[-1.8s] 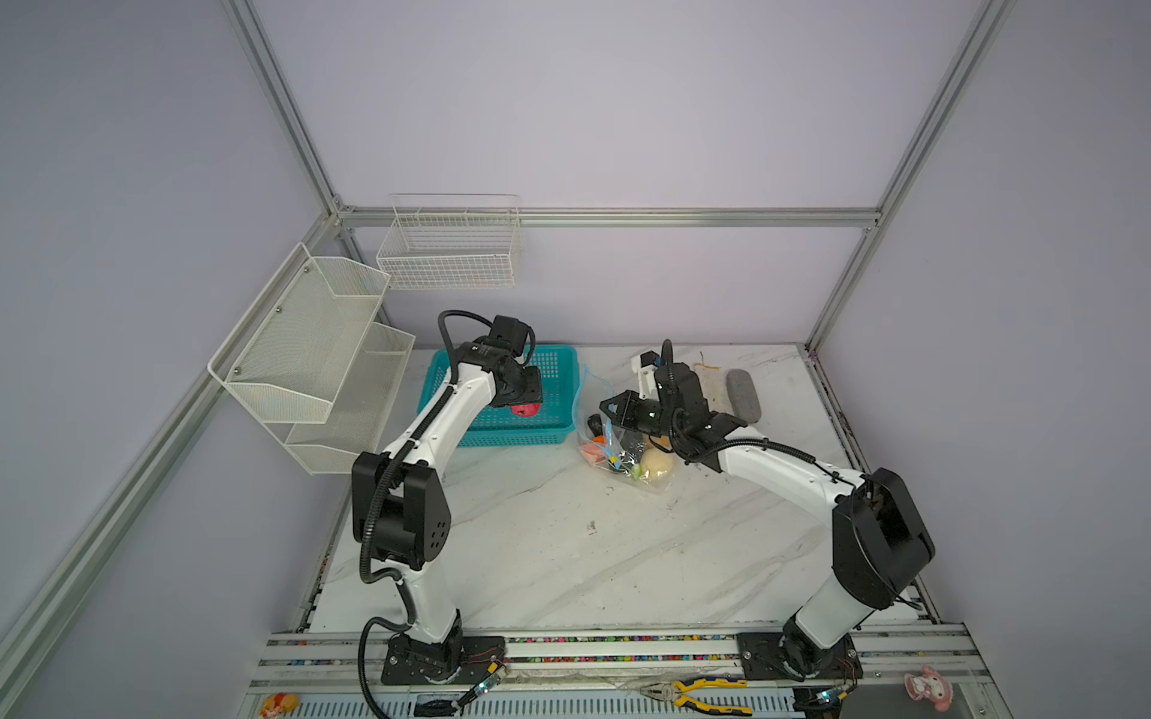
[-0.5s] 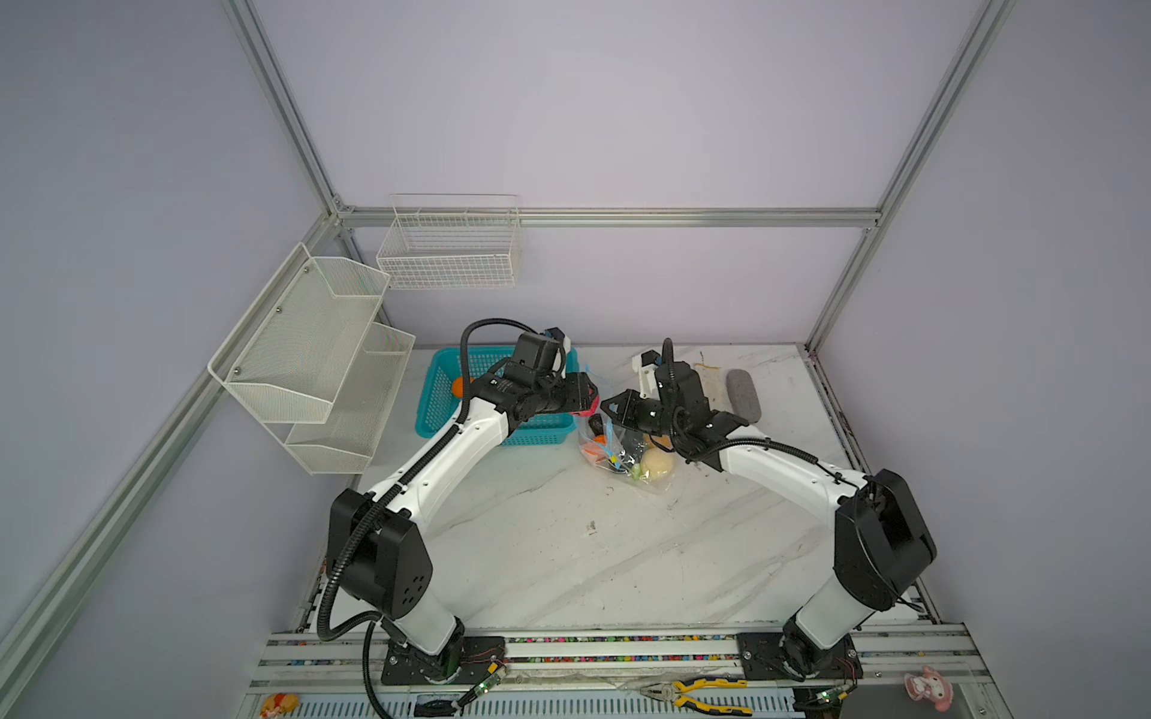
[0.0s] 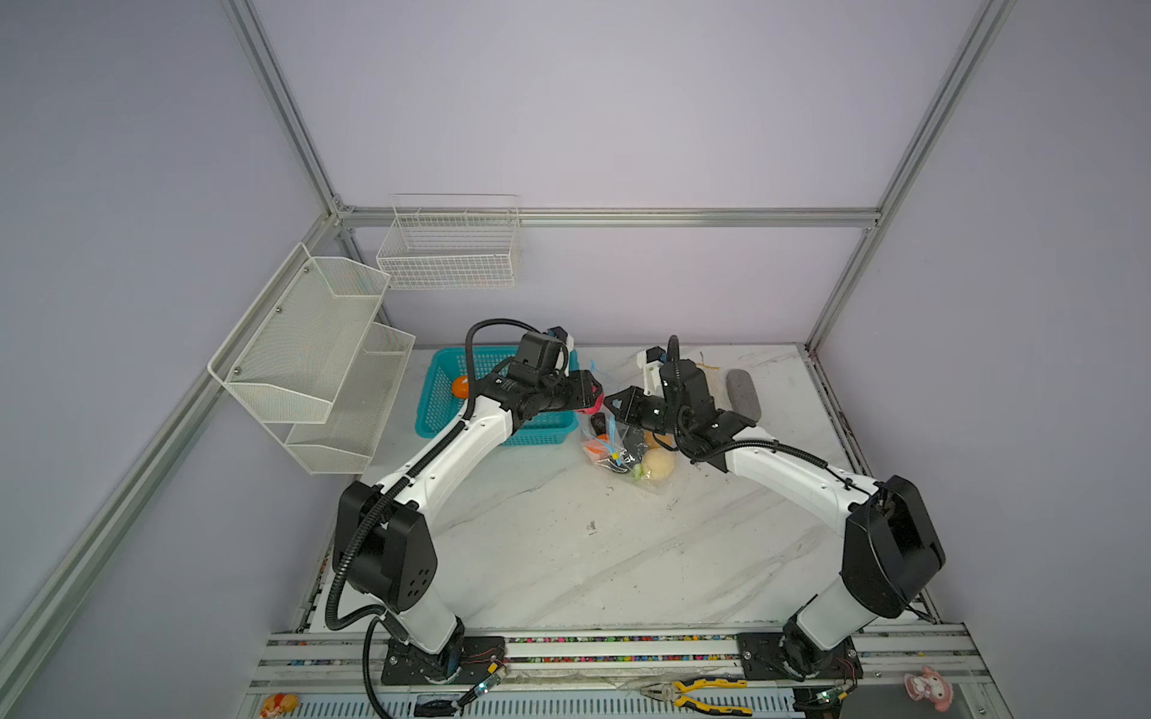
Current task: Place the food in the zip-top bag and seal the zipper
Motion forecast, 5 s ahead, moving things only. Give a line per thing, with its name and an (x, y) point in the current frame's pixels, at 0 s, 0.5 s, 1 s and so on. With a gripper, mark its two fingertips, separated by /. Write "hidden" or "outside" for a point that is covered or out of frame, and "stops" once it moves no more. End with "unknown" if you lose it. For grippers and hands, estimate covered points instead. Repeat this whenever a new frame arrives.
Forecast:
pink-red toy fruit: (590, 403) (592, 412) (593, 412) (593, 413) (624, 429) (642, 440) stops
left gripper: (599, 390)/(592, 410) (599, 397)/(593, 417) (601, 397)/(596, 416) (602, 396)/(598, 416) (604, 393)/(600, 416) (590, 393)/(587, 415) (551, 395)/(534, 409) (512, 391)/(486, 396) (494, 386)/(466, 389) (484, 383)/(453, 386) (483, 384)/(455, 386)

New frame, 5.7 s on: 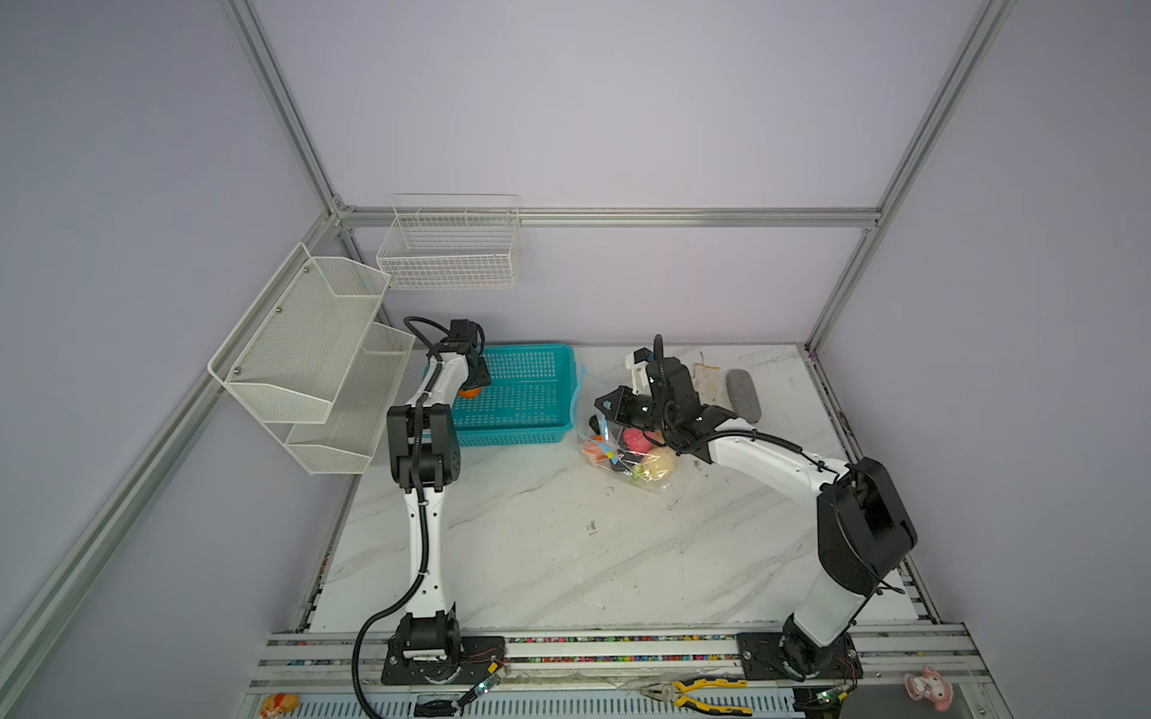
orange toy fruit: (469, 386) (488, 388) (509, 390) (537, 390) (574, 388) (584, 388) (586, 393) (588, 398) (590, 403) (613, 416) (629, 425)
left gripper: (482, 385)/(457, 386) (501, 385)/(477, 389) (520, 384)/(498, 393) (546, 378)/(531, 395) (586, 374)/(574, 392) (595, 374)/(584, 392) (598, 378)/(587, 395) (600, 384)/(589, 400) (601, 388)/(590, 404) stops

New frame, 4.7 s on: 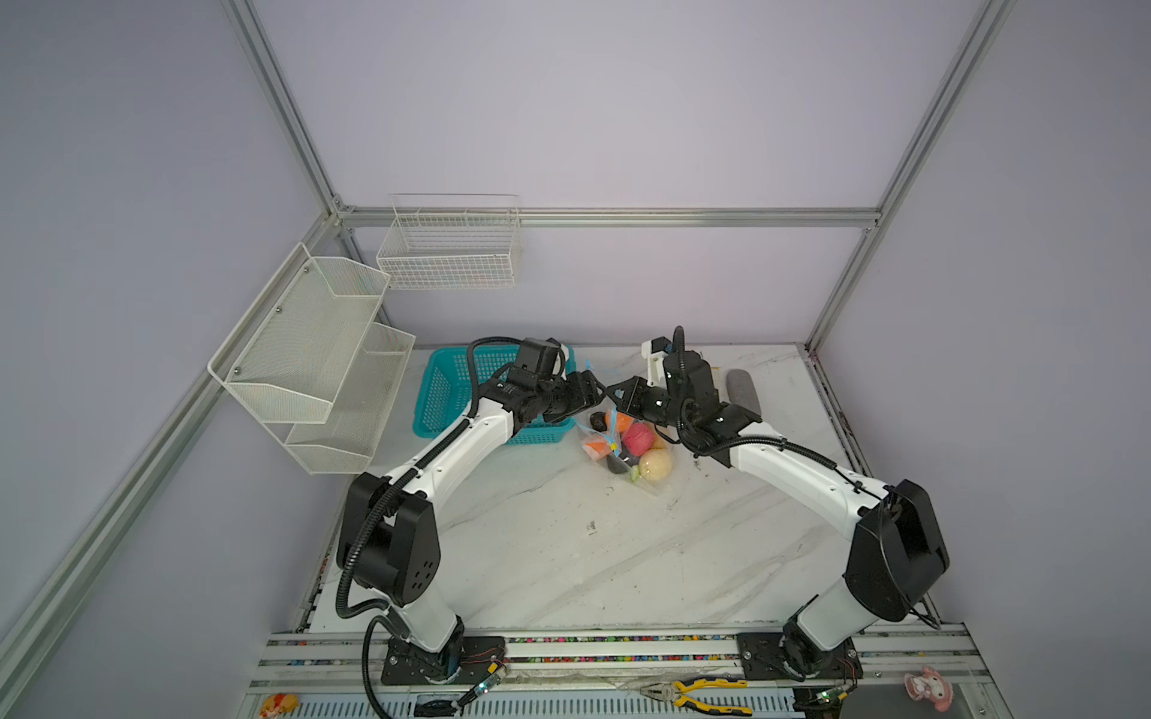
pink-red toy fruit: (638, 439) (638, 439) (638, 439) (638, 439) (638, 439) (638, 440) (660, 449) (635, 468) (608, 488) (592, 499) (592, 497)
orange toy fruit: (628, 424) (629, 426) (629, 426) (629, 426) (629, 426) (628, 421) (655, 431) (627, 447) (595, 464) (576, 471) (579, 464)
clear zip-top bag with blue zipper: (626, 431) (626, 431) (626, 431) (626, 431) (626, 431) (621, 431) (642, 440) (617, 460) (590, 480) (575, 488) (580, 478)
left gripper: (602, 385)/(593, 406) (595, 388)/(588, 412) (586, 392)/(581, 412) (581, 399)/(579, 410) (579, 403)/(579, 408) (590, 395)/(590, 401) (602, 412)/(602, 417) (587, 428)/(587, 433) (569, 444)/(569, 449) (561, 448)/(561, 453) (564, 436)/(564, 441)
right gripper: (606, 388)/(606, 394) (606, 388)/(606, 394) (606, 388)/(606, 394) (606, 388)/(606, 394) (606, 388)/(606, 394) (622, 386)/(622, 390) (633, 386)/(633, 392) (606, 405)/(606, 410) (577, 425)/(577, 430) (581, 440)/(578, 450) (635, 449)/(625, 469)

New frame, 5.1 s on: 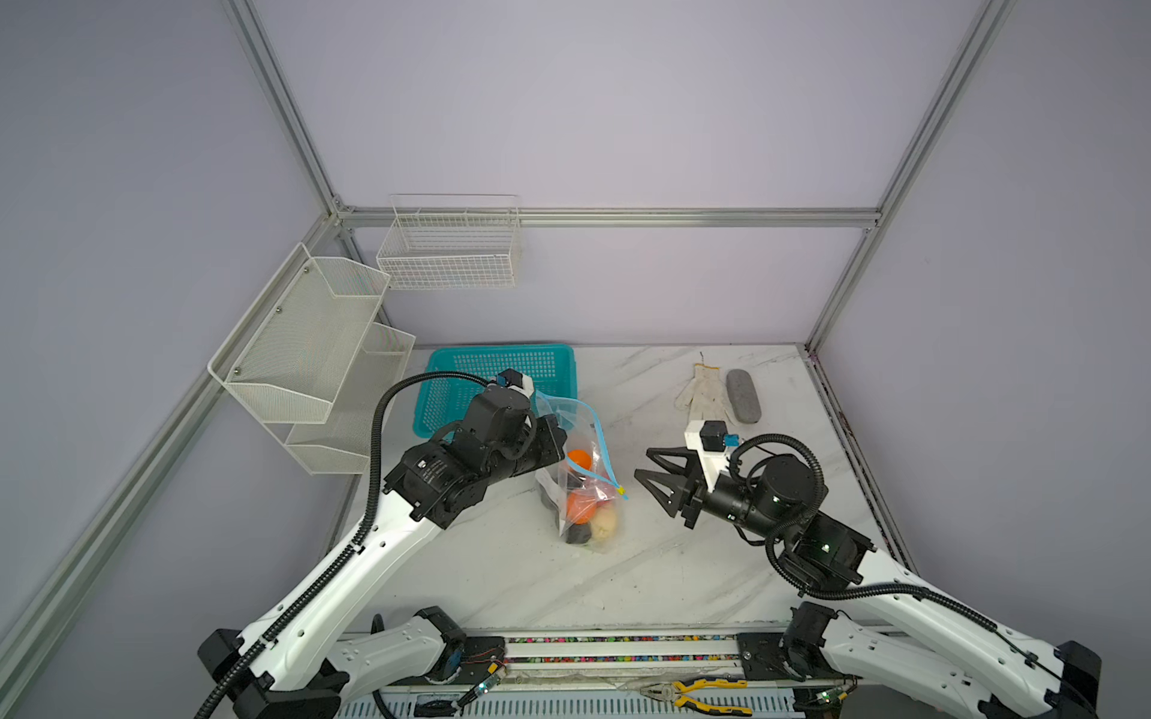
pink-red toy fruit: (592, 496) (592, 496) (590, 496) (590, 496) (591, 493) (594, 478) (575, 482) (559, 484) (559, 478) (563, 472) (569, 468)
orange toy fruit: (579, 462) (583, 460) (581, 460) (582, 460) (581, 460) (570, 458) (543, 473) (522, 485) (526, 481) (531, 479) (538, 478)
clear zip-top bag with blue zipper: (581, 476) (583, 476) (583, 476) (583, 476) (582, 475) (579, 468) (558, 478) (543, 485) (549, 485) (555, 484) (562, 482)
left gripper: (565, 433)/(565, 439) (567, 431)/(567, 437) (568, 431)/(568, 437) (568, 431)/(568, 437) (565, 432)/(565, 437) (549, 435)/(549, 441) (536, 435)/(534, 452) (535, 433)/(529, 459) (587, 424)/(569, 454) (607, 422)/(588, 445) (614, 419)/(597, 437)
right gripper: (646, 451)/(635, 473) (642, 478)/(633, 493) (633, 486)/(626, 500) (628, 491)/(623, 501) (622, 488)/(620, 493) (608, 458)/(608, 463) (587, 448)/(587, 452) (574, 437)/(574, 440) (596, 417)/(596, 421) (606, 412)/(606, 416) (610, 410)/(610, 414)

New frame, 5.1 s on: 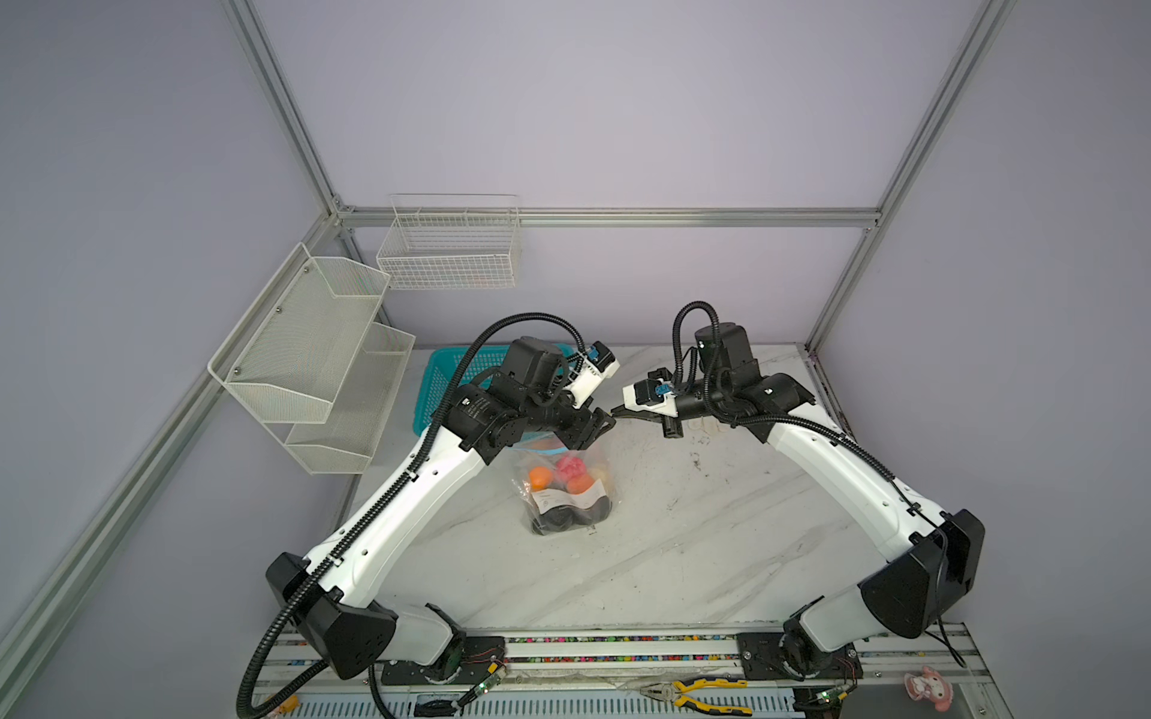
pink-red toy fruit: (570, 467) (570, 467) (570, 467) (570, 469) (586, 472) stops
orange toy fruit: (540, 478) (541, 478) (541, 478) (541, 480) (555, 484) stops

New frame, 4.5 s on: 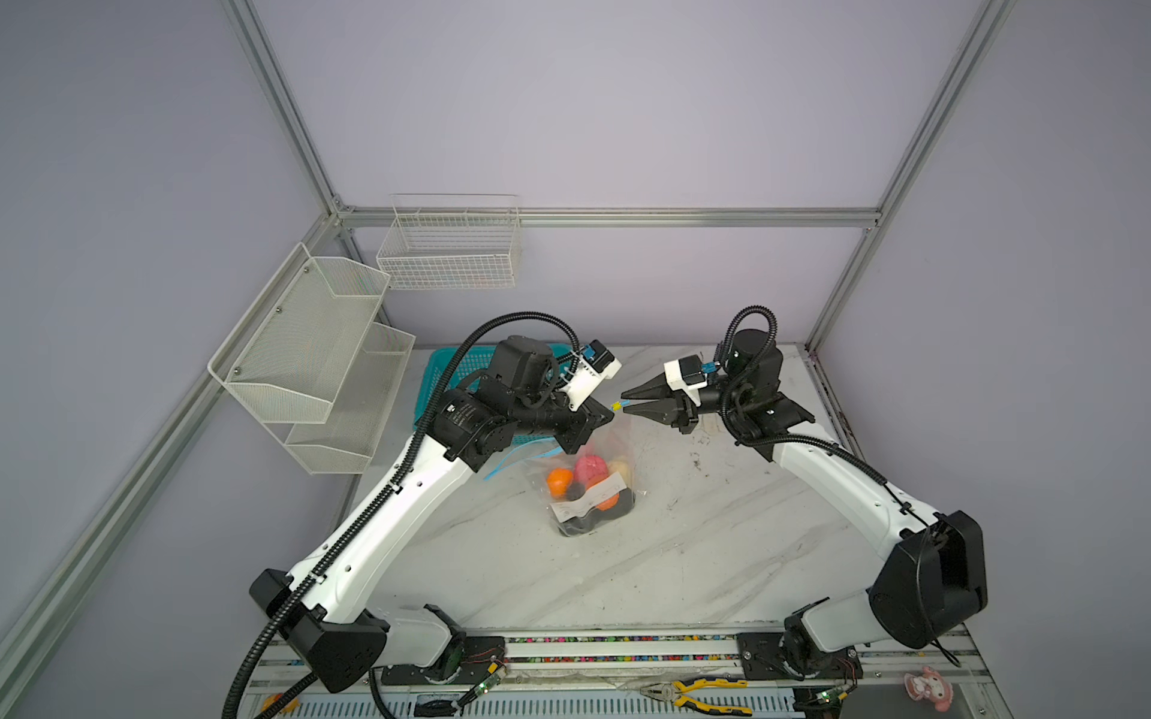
left gripper: (613, 413)/(611, 419) (613, 413)/(611, 419) (609, 393)/(624, 412) (616, 388)/(629, 407) (622, 392)/(629, 405) (624, 394)/(627, 404) (625, 397)/(626, 403) (621, 402)/(620, 407) (614, 409)/(612, 415) (608, 416)/(606, 421) (604, 419)/(604, 424)
right gripper: (621, 395)/(622, 410) (622, 401)/(622, 406) (623, 399)/(623, 403) (626, 395)/(626, 400) (628, 393)/(628, 399) (629, 393)/(629, 398) (629, 392)/(629, 397) (631, 390)/(631, 395) (634, 387)/(634, 392) stops

